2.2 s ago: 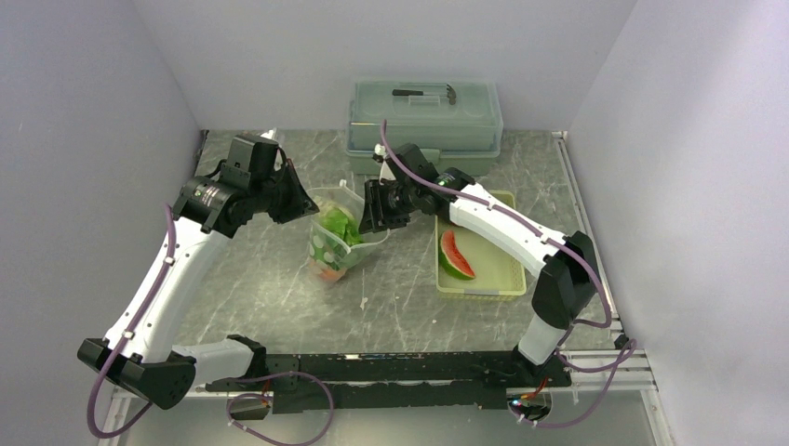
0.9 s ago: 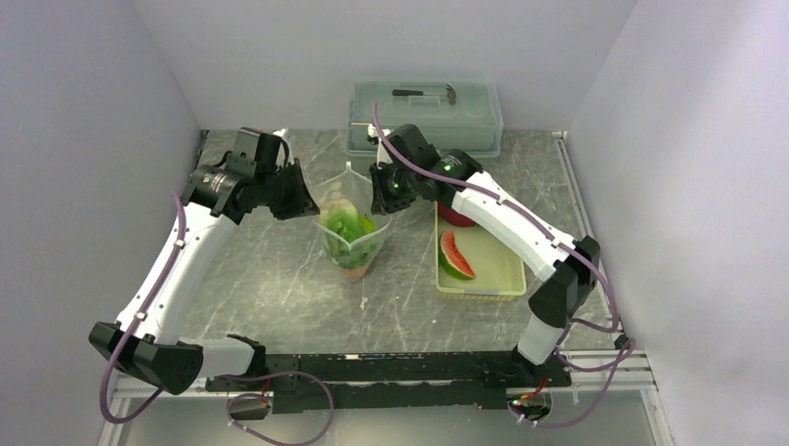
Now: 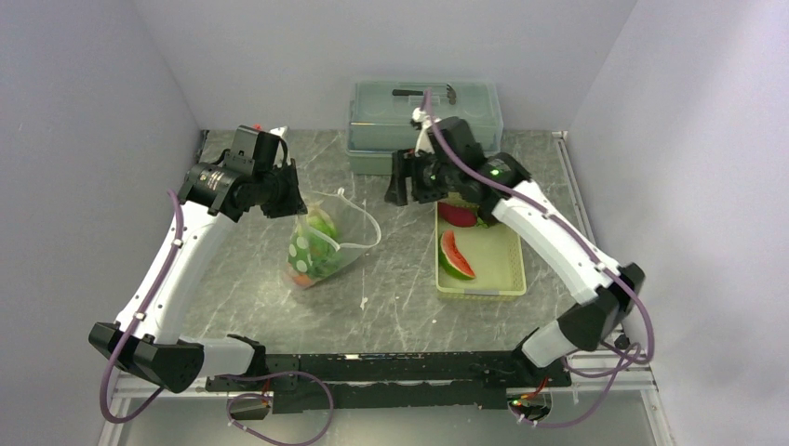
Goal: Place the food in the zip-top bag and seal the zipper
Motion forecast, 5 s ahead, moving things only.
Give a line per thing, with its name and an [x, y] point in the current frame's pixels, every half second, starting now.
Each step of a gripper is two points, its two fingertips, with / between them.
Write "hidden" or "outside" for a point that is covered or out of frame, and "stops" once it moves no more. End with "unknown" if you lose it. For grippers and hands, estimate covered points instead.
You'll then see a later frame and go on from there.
watermelon slice: [455, 255] [455, 255] [455, 255] [455, 255] [457, 256] [468, 260] [469, 260] [470, 254] [451, 249] [421, 244] [391, 239]
robot's right gripper: [387, 197]/[413, 193] [448, 210]/[476, 210] [454, 251]/[482, 254] [444, 250]/[471, 252] [442, 252]/[468, 254] [457, 251]/[482, 251] [457, 255]/[479, 256] [458, 253]/[479, 254] [453, 215]/[474, 218] [420, 203]/[435, 202] [388, 230]/[393, 225]

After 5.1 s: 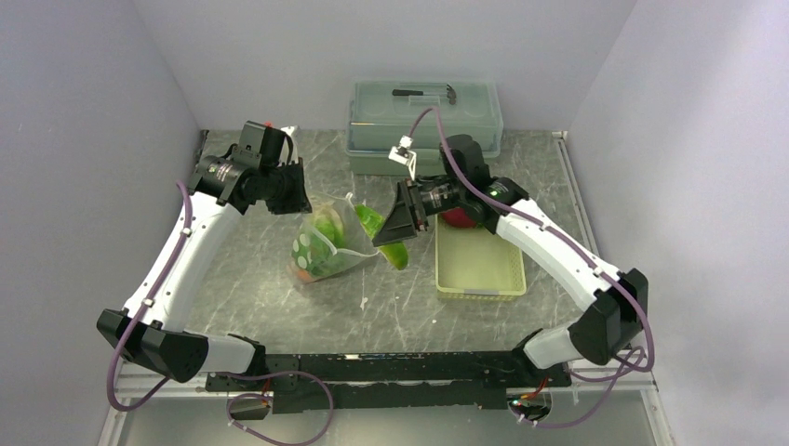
clear zip-top bag with green dotted print: [333, 239] [333, 240] [336, 245] [337, 249] [337, 254] [338, 259] [339, 258] [345, 256] [355, 249] stops
watermelon slice: [382, 238] [369, 239] [358, 233] [355, 234] [353, 235] [350, 237] [352, 242] [358, 242] [366, 239] stops
green leafy cabbage: [327, 230] [329, 231] [329, 237] [329, 241] [328, 246] [328, 250] [328, 250] [335, 248] [345, 241] stops
robot's left gripper: [311, 209]/[311, 209] [313, 209]/[313, 209] [316, 216]/[316, 216] [323, 222]/[323, 222] [340, 233]/[340, 233] [341, 234]/[341, 234] [344, 230]/[344, 230] [340, 227]/[340, 227] [335, 224]/[335, 224] stops
robot's right gripper: [374, 241]/[377, 236] [357, 239]/[362, 241] [344, 228]/[353, 234] [336, 216]/[348, 226] [331, 211]/[342, 224] [334, 219]/[347, 229] [330, 227]/[349, 233] [331, 223]/[358, 228] [348, 217]/[375, 217] [377, 218]/[402, 215] [389, 243]/[406, 242]

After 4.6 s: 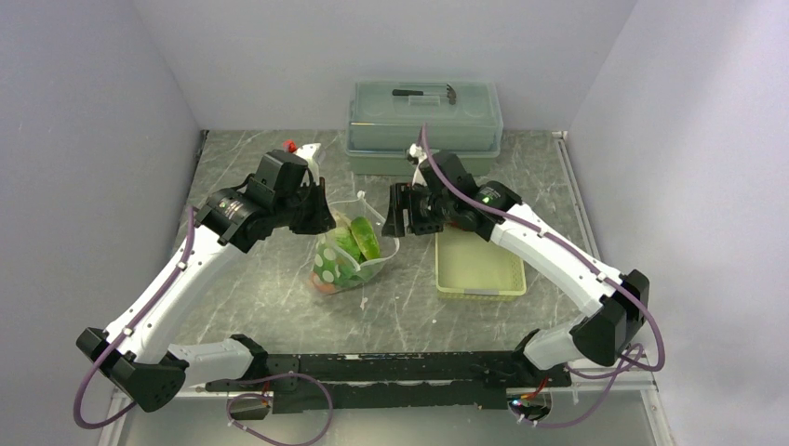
watermelon slice: [365, 240] [365, 241] [366, 241] [377, 232] [373, 233] [354, 244] [351, 248] [356, 248] stops
green leafy cabbage: [343, 239] [342, 239] [343, 239] [352, 232] [347, 233] [330, 242] [327, 243] [332, 240] stops
robot's right gripper: [384, 232]/[407, 229] [387, 241]/[401, 240] [387, 241]/[388, 241] [391, 215]/[392, 215] [396, 222]/[397, 222] [388, 222]/[402, 219] [411, 197]/[431, 196] [450, 193]/[476, 195] [449, 205]/[477, 208] [447, 215]/[474, 216] [445, 213]/[470, 212]

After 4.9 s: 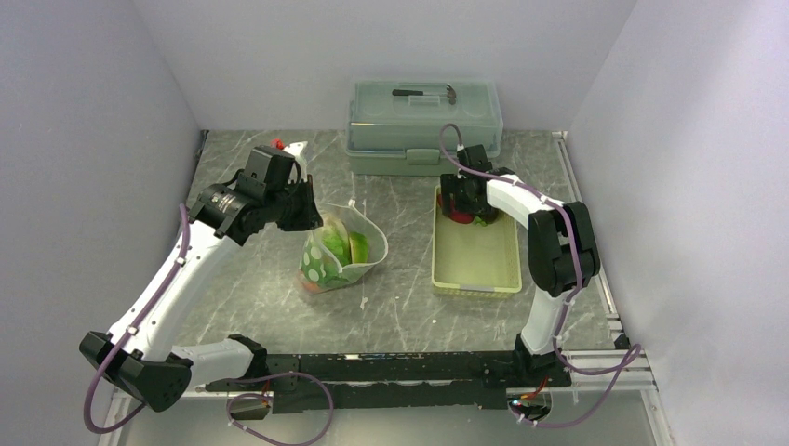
red sweet potato: [455, 211] [450, 211] [446, 211] [445, 211] [445, 211] [449, 202] [453, 193] [433, 191] [395, 206] [365, 219] [355, 225]
robot's right gripper: [446, 213]/[472, 212] [442, 215]/[463, 215] [441, 207]/[466, 206] [439, 218]/[464, 215] [436, 214]/[455, 212] [442, 210]/[458, 209] [446, 195]/[463, 195] [432, 192]/[448, 190] [391, 212]/[403, 205] [358, 222]/[371, 212] [350, 236]/[363, 225]

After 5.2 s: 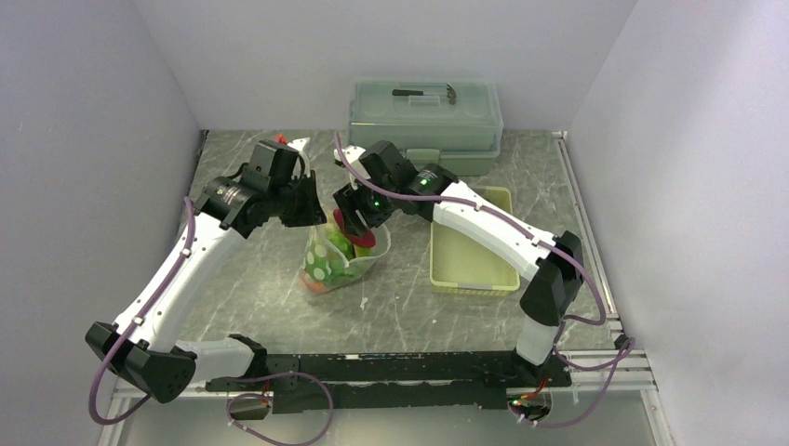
robot's right gripper: [347, 231]/[364, 217] [346, 226]/[369, 209] [380, 203]/[411, 185] [422, 188]/[458, 178] [458, 194]/[496, 196] [465, 195]/[501, 204] [469, 207]/[502, 217] [469, 204]/[501, 213] [471, 205]/[500, 213] [474, 204]/[494, 210] [473, 200]/[494, 207]

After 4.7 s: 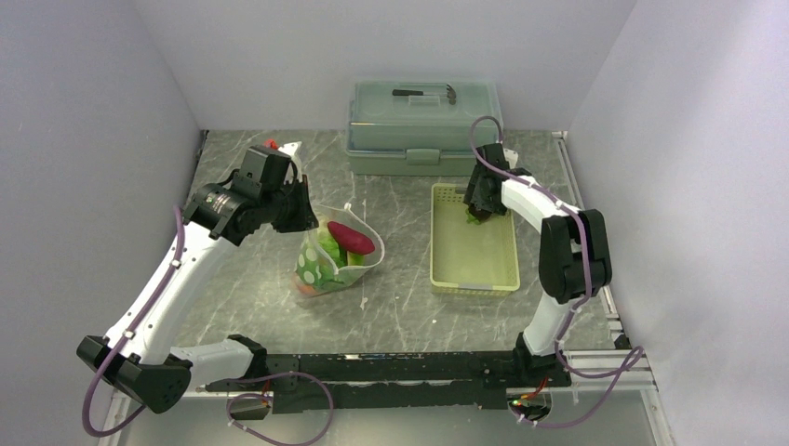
red sweet potato: [351, 238] [352, 239] [353, 239] [353, 237] [355, 235] [356, 239] [357, 245] [360, 253] [365, 249] stops
dark purple mangosteen with green leaves: [478, 211] [471, 199] [445, 187] [407, 197] [370, 214] [353, 230] [344, 254] [344, 259] [349, 260] stops
robot's right gripper: [473, 204]/[493, 210] [468, 193]/[488, 200] [440, 179]/[460, 182] [398, 193]/[415, 186] [364, 217]/[378, 203] [339, 239]/[351, 222] [328, 262]/[339, 244] [326, 268]/[340, 249] [332, 252]/[354, 228] [358, 230]/[383, 216] [374, 242]/[389, 237]

